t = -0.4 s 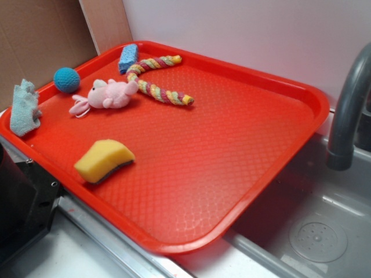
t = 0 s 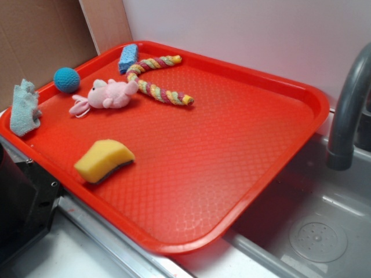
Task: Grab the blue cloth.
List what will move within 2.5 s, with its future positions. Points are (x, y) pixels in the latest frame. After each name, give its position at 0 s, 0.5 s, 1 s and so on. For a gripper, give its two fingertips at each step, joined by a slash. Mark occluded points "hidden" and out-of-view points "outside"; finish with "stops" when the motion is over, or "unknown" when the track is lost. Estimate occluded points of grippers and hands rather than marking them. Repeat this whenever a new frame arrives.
light blue cloth: (25, 109) (25, 109) (25, 109) (33, 91) (47, 60) (59, 35)
robot's right gripper: outside outside/(34, 51) (12, 88)/(48, 91) (18, 115)/(49, 125) (36, 102)/(51, 107) (72, 22)/(82, 24)

